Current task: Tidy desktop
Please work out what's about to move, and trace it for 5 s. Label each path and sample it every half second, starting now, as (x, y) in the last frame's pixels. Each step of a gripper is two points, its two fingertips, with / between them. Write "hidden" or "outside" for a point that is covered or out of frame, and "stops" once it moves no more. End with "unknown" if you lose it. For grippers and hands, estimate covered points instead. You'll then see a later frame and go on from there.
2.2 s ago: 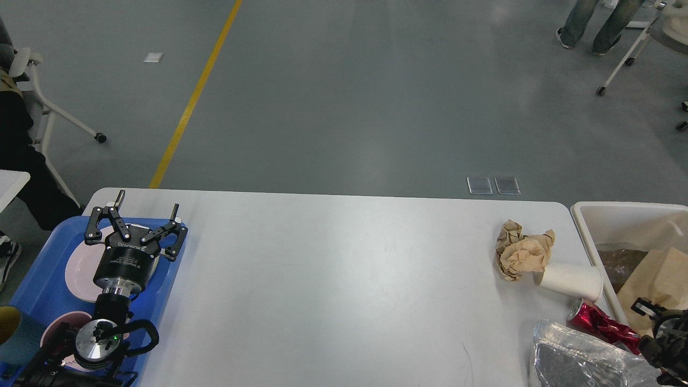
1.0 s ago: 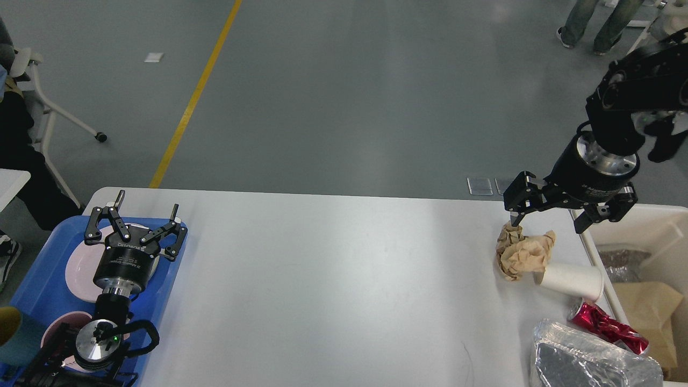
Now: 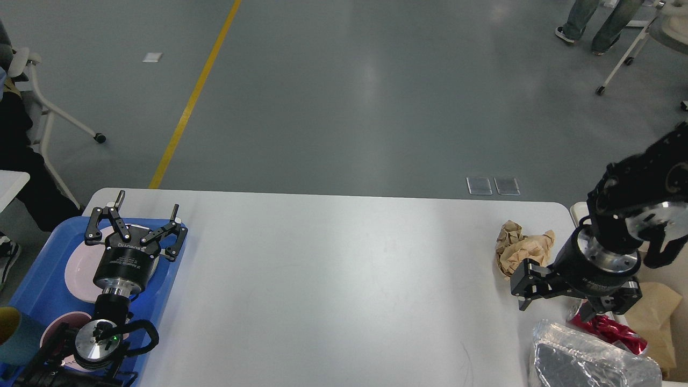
silver foil bag: (593, 360) (593, 360) (595, 362) (589, 365) (587, 357) (619, 301) (652, 246) (662, 282) (665, 322) (672, 325) (674, 328)
robot's right gripper: (526, 306)/(583, 315) (511, 351)/(559, 359) (523, 363)/(530, 365) (527, 371)/(527, 371) (521, 360)/(521, 360) (537, 257)/(537, 257) (619, 214)/(619, 214) (645, 242)/(645, 242) (658, 287)/(658, 287) (638, 275)/(671, 312) (649, 266)/(683, 304)

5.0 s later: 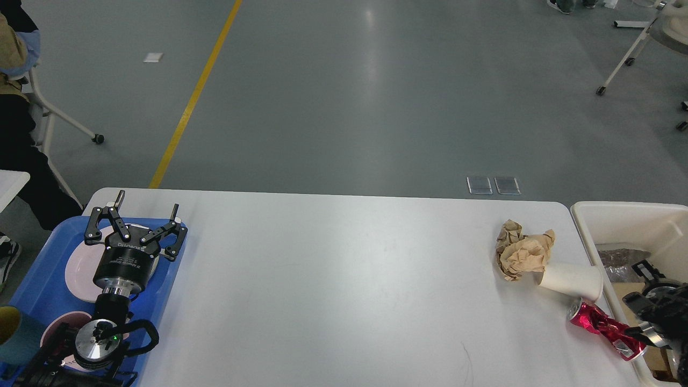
crumpled brown paper: (523, 250) (523, 250) (523, 250) (523, 250) (523, 250) (522, 250) (512, 253) (501, 253) (493, 254) (478, 255) (497, 245)
robot's right gripper: (650, 267)/(683, 305) (589, 207)/(632, 231) (514, 208)/(571, 211) (501, 233)/(564, 234) (513, 220)/(566, 229) (520, 234)/(563, 252) (510, 242)/(550, 262) (492, 243)/(520, 259) (492, 258)/(492, 258) (475, 257)/(475, 257) (513, 253)/(513, 253)

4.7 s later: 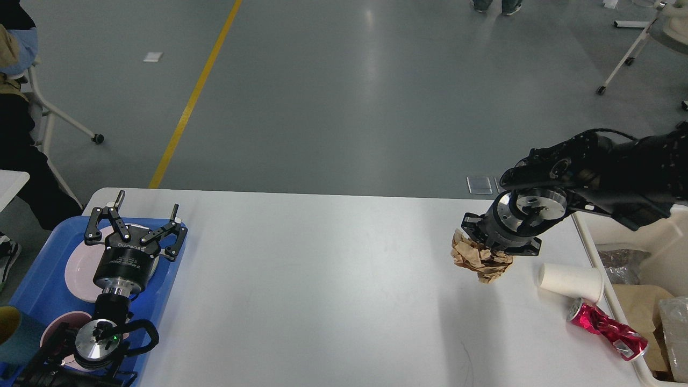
crumpled brown paper: (482, 255) (511, 236) (568, 217) (616, 266) (663, 315) (660, 330) (650, 337) (649, 343) stops
robot's right gripper: (488, 249)/(488, 249) (517, 239)/(517, 239) (567, 210)/(567, 210) (659, 250)/(659, 250) (684, 320)/(684, 320) (654, 305)/outside (647, 270)/outside (544, 186)/(594, 200) (512, 239)/(571, 237) (531, 268)/(586, 272) (583, 307)/(629, 309)

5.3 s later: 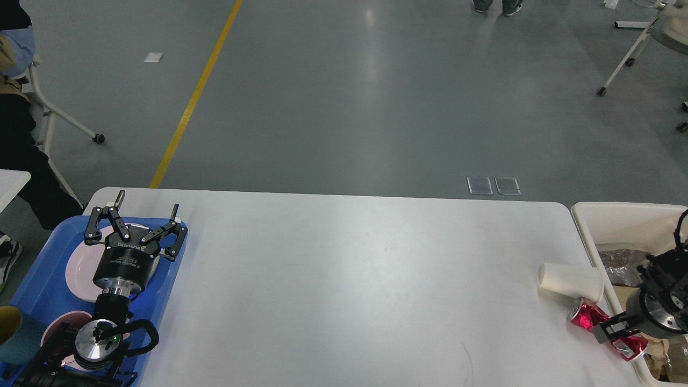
crushed red can: (607, 328) (604, 329) (599, 331) (607, 332) (606, 324) (559, 262) (601, 241) (672, 272) (683, 331) hidden hidden
robot's right gripper: (602, 337)/(639, 324) (612, 336)/(646, 320) (598, 344)/(628, 331) (611, 342)/(611, 342) (612, 340)/(612, 340) (555, 278)/(555, 278) (586, 250)/(586, 250) (676, 278)/(676, 278) outside (673, 327)/outside (651, 313)/outside

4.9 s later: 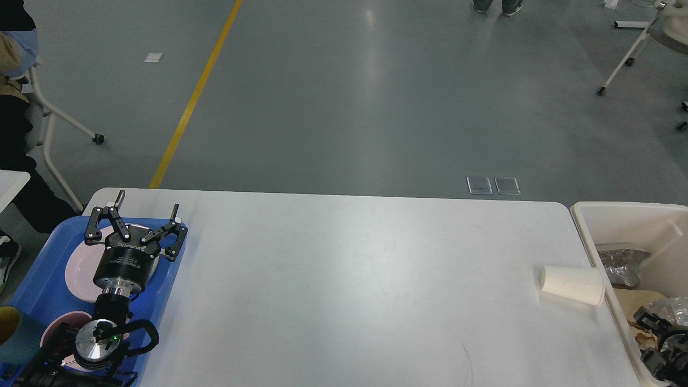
robot's right gripper: (656, 320)/outside (626, 248)/(669, 276) (550, 177)/(596, 192) (499, 194)/(548, 199) (502, 213)/(565, 214) (524, 228)/(562, 255) (555, 244)/(563, 280) (564, 251)/(570, 285) (566, 256)/(573, 290) (578, 271)/(582, 288) (572, 277)/(572, 277)

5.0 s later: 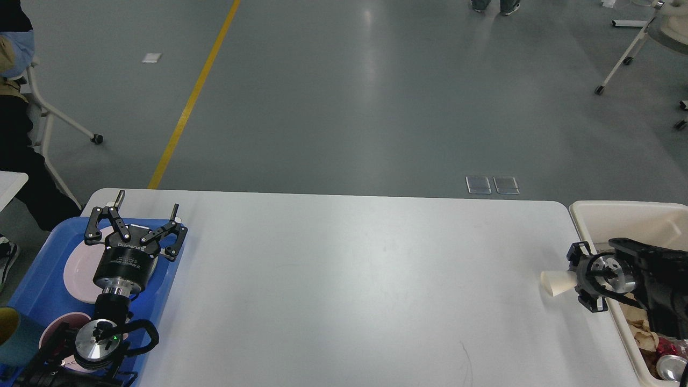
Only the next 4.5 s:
white paper cup: (566, 281) (566, 254) (576, 255) (620, 281) (664, 307) (666, 322) (643, 299) (621, 277) (614, 274) hidden
robot's right gripper: (572, 277)/(572, 277) (560, 243)/(560, 243) (542, 241)/(542, 241) (582, 229)/(582, 229) (685, 280)/(685, 280) (671, 323)/(671, 323) (652, 304)/outside (658, 257)/(687, 296) (622, 189)/(622, 230) (589, 141)/(553, 172)

